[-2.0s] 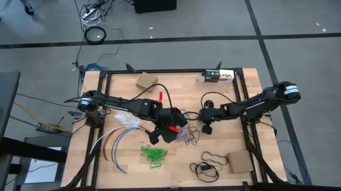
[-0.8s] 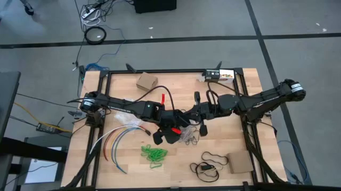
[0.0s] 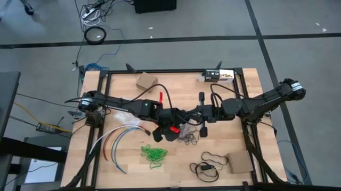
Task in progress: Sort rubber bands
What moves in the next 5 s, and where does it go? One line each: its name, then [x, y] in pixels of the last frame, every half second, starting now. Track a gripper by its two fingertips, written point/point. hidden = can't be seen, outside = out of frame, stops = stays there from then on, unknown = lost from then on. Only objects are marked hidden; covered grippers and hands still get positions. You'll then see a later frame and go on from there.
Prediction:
clear plastic bag: [185, 129] [186, 128] [185, 126] [184, 124] [184, 124] [184, 125] [182, 127] [179, 129] [177, 129] [171, 131] [171, 132]
robot's left gripper: [180, 134]/[180, 134] [182, 132]/[182, 132] [184, 129]/[184, 129] [183, 127]/[183, 127] [184, 126]/[184, 126] [182, 126]/[182, 126] [180, 129]/[180, 129] [178, 131]/[178, 131] [172, 131]/[172, 131] [168, 135]/[168, 135] [168, 136]/[168, 136]
robot's right gripper: [182, 114]/[182, 114] [187, 111]/[187, 111] [189, 109]/[189, 109] [191, 107]/[191, 107] [186, 105]/[186, 105] [178, 111]/[178, 111] [182, 122]/[182, 121] [182, 125]/[178, 117] [190, 125]/[189, 118] [193, 132]/[192, 126] [198, 132]/[198, 127]

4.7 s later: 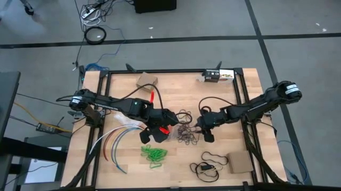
robot's right gripper: [196, 133]/[195, 127] [198, 133]/[197, 129] [196, 130]/[196, 130] [194, 119]/[194, 119] [201, 120]/[201, 118] [204, 118]/[204, 117] [197, 121]/[197, 119] [196, 116]/[196, 116] [195, 109]/[195, 109] [194, 110]/[194, 110] [188, 111]/[188, 111]

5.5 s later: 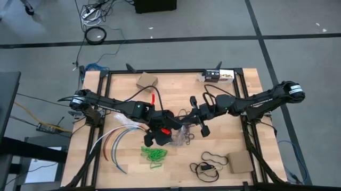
clear plastic bag: [177, 135] [179, 135] [181, 134] [182, 131] [182, 129] [183, 129] [183, 129] [183, 129] [184, 128] [184, 129] [182, 132]
robot's left gripper: [174, 138]/[174, 138] [176, 138]/[176, 138] [179, 136]/[179, 136] [182, 130]/[182, 130] [179, 131]/[179, 131] [180, 130]/[180, 130] [180, 130]/[180, 130] [178, 128]/[178, 128] [178, 126]/[178, 126] [178, 129]/[178, 129] [180, 132]/[180, 132]
robot's right gripper: [180, 121]/[180, 121] [180, 124]/[180, 124] [182, 126]/[182, 126] [181, 130]/[181, 130] [180, 122]/[180, 122] [184, 122]/[184, 122] [185, 125]/[185, 123] [189, 132]/[187, 126] [196, 127]/[196, 121] [193, 121]/[194, 115] [191, 119]/[192, 114]

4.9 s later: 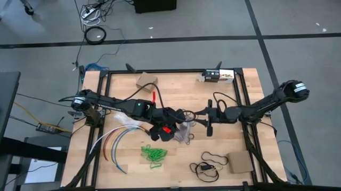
robot's right gripper: [193, 119]/[193, 114] [182, 123]/[182, 118] [186, 114]/[186, 114] [184, 118]/[184, 118] [194, 122]/[194, 119] [192, 124]/[192, 117] [186, 123]/[186, 118] [188, 117]/[188, 117] [186, 120]/[186, 120] [188, 125]/[188, 124] [192, 124]/[190, 114]

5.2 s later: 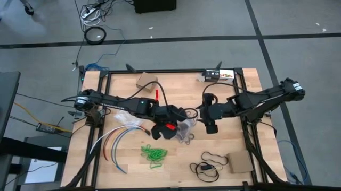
clear plastic bag: [184, 129] [176, 134] [176, 135] [176, 135] [178, 135] [181, 132] [184, 129] [186, 125] stops
robot's left gripper: [179, 130]/[179, 130] [172, 135]/[172, 135] [171, 137]/[171, 137] [172, 137]/[172, 137] [174, 137]/[174, 137] [176, 135]/[176, 135] [182, 129]/[182, 129] [184, 126]/[184, 126] [185, 121]/[185, 121] [185, 123]/[185, 123] [183, 123]/[183, 123]
robot's right gripper: [197, 120]/[196, 110] [193, 125]/[192, 119] [192, 127]/[191, 123] [196, 121]/[196, 121] [193, 109]/[193, 109] [185, 110]/[185, 110] [185, 114]/[185, 114] [186, 115]/[186, 115] [188, 117]/[188, 117] [186, 119]/[186, 118] [189, 124]/[188, 114]

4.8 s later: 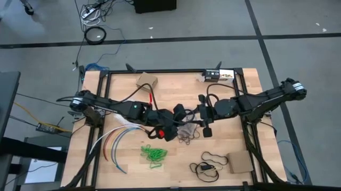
robot's left gripper: [184, 123]/[184, 123] [182, 123]/[182, 123] [180, 125]/[180, 125] [181, 126]/[181, 126] [181, 126]/[181, 126] [179, 128]/[179, 128] stops
robot's right gripper: [187, 122]/[186, 116] [200, 120]/[200, 112] [199, 128]/[198, 123] [194, 130]/[194, 126] [196, 125]/[196, 125] [199, 112]/[199, 112] [209, 123]/[209, 120] [206, 125]/[207, 121] [201, 125]/[201, 121] [197, 122]/[197, 122] [192, 111]/[192, 111]

